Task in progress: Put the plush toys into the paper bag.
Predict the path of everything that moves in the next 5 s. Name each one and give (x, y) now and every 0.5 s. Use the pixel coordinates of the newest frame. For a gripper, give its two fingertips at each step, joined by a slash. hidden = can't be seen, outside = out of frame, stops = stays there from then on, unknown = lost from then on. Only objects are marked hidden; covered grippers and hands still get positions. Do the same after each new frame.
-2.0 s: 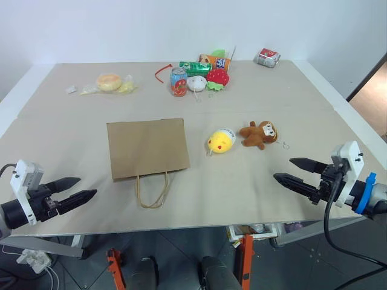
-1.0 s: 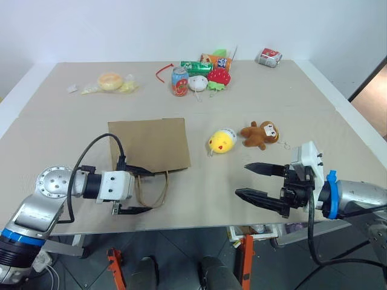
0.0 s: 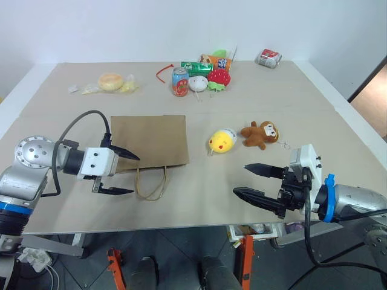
brown paper bag: (150, 143) (150, 143) (151, 143) (164, 140) (169, 143) (174, 147) (180, 151) (178, 150) (178, 141) (181, 138) (184, 134)
yellow and white plush toy: (222, 141) (222, 141) (222, 141) (222, 141) (223, 140) (225, 140) (227, 140) (227, 140) (229, 139) stops
left gripper: (140, 159)/(134, 191) (152, 167)/(149, 188) (154, 171)/(153, 173) (184, 125)/(184, 127) (189, 120)/(189, 122) (191, 131)/(191, 133) (192, 142)/(192, 144) (195, 137)/(195, 139) (193, 91)/(195, 93) (199, 88)/(200, 90) (201, 82)/(203, 84)
right gripper: (244, 167)/(233, 190) (243, 167)/(232, 190) (244, 167)/(232, 190) (242, 160)/(241, 163) (229, 156)/(228, 159) (216, 157)/(215, 159) (203, 157)/(203, 159) (186, 153)/(186, 156) (187, 151)/(186, 153) (190, 151)/(188, 153) (192, 150)/(191, 153)

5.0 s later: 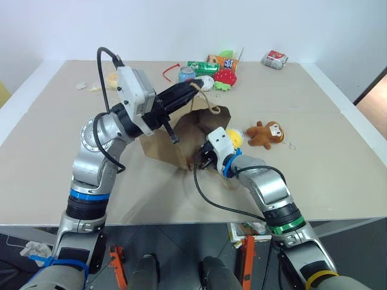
brown paper bag: (184, 134) (182, 136) (182, 139) (183, 139) (183, 139) (181, 139) (181, 141) (178, 141) stops
brown monkey plush toy: (264, 134) (264, 134) (264, 134) (262, 135) (266, 135) (239, 136) (207, 146) (189, 146) (179, 147) stops
left gripper: (201, 82)/(203, 84) (196, 101)/(197, 104) (193, 113)/(193, 115) (193, 113)/(194, 115) (193, 111)/(194, 114) (193, 110)/(194, 113) (193, 110)/(194, 112) (193, 109)/(194, 111) stops
right gripper: (192, 150)/(191, 153) (254, 121)/(241, 128) (266, 120)/(256, 124) (266, 126)/(259, 134) (268, 129)/(263, 135) (246, 128)/(241, 134) (214, 136)/(209, 144) (194, 135)/(189, 143) (195, 133)/(187, 142) (232, 139)/(220, 150) (237, 127)/(223, 133)

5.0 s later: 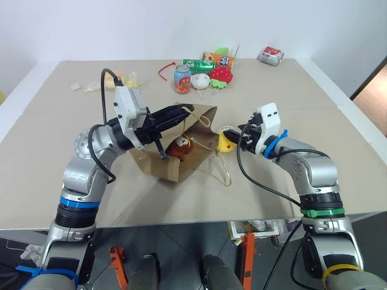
brown paper bag: (175, 142) (176, 142) (176, 141) (175, 141) (175, 143) (175, 143) (176, 140) (176, 141) (178, 140) (188, 135) (192, 138)
brown monkey plush toy: (179, 147) (179, 147) (179, 147) (178, 147) (178, 145) (179, 144) hidden hidden hidden (196, 137) (199, 140)
yellow and white plush toy: (226, 139) (229, 138) (252, 121) (199, 148) (178, 151) (177, 154) (181, 150) (183, 150) (184, 149) (185, 142) (188, 145)
left gripper: (193, 106)/(193, 109) (193, 105)/(193, 108) (192, 107)/(193, 109) (193, 109)/(193, 111) (193, 108)/(194, 111) (193, 107)/(194, 109) (189, 94)/(190, 96) (190, 94)/(191, 96) (190, 96)/(190, 99) (186, 92)/(186, 94) (182, 86)/(182, 89)
right gripper: (238, 126)/(223, 132) (234, 133)/(228, 138) (258, 117)/(253, 120) (204, 142)/(199, 146) (178, 143)/(173, 147) (182, 136)/(176, 145) (230, 151)/(219, 160) (231, 158)/(220, 168) (229, 152)/(225, 156) (231, 124)/(228, 127) (233, 116)/(226, 119)

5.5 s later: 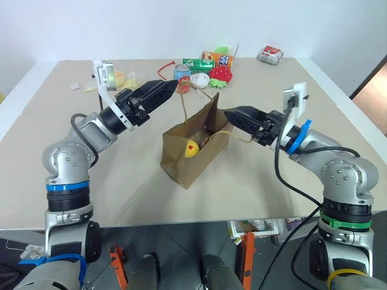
brown paper bag: (195, 142) (195, 142) (195, 142) (197, 142) (198, 142) (197, 140) (193, 136) (190, 131) (192, 127) (195, 135) (184, 151)
left gripper: (177, 80)/(178, 83) (161, 112)/(165, 122) (142, 146)/(147, 165) (144, 147)/(153, 172) (166, 140)/(178, 164) (180, 138)/(194, 162) (183, 138)/(196, 161) (177, 135)/(184, 147) (170, 132)/(172, 134) (169, 137)/(170, 139) (154, 148)/(155, 150)
right gripper: (235, 108)/(224, 112) (246, 120)/(236, 126) (251, 139)/(243, 148) (233, 157)/(232, 159) (205, 155)/(203, 158) (195, 147)/(194, 150) (193, 142)/(192, 144) (193, 142)/(192, 144) (197, 140)/(195, 142) (230, 130)/(229, 132) (262, 147)/(261, 150)

